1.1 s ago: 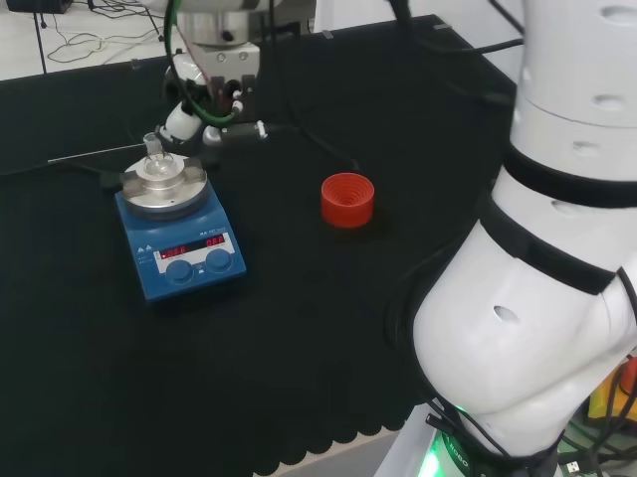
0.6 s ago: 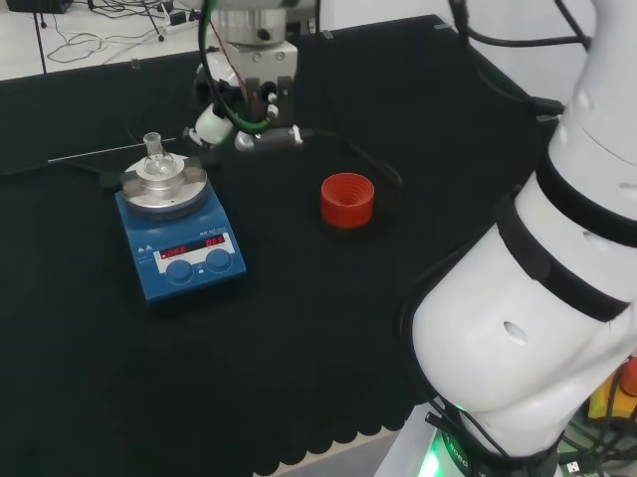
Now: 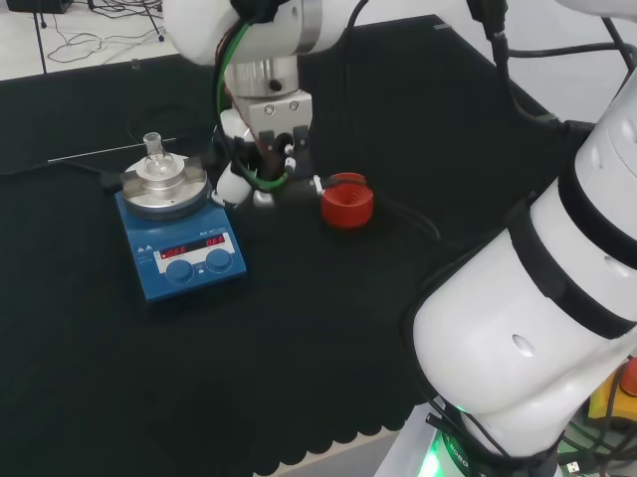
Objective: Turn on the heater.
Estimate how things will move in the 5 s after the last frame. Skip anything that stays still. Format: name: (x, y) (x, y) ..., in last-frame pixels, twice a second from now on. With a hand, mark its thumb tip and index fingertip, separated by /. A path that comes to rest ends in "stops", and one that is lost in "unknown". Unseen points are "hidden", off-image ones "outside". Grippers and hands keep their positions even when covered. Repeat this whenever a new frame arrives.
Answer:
white and black robot hand: (193, 163)/(209, 197) (196, 188)/(216, 229) (199, 214)/(223, 262) (188, 236)/(214, 281) (173, 258)/(200, 298) (173, 264)/(199, 300) (176, 262)/(201, 296) stops

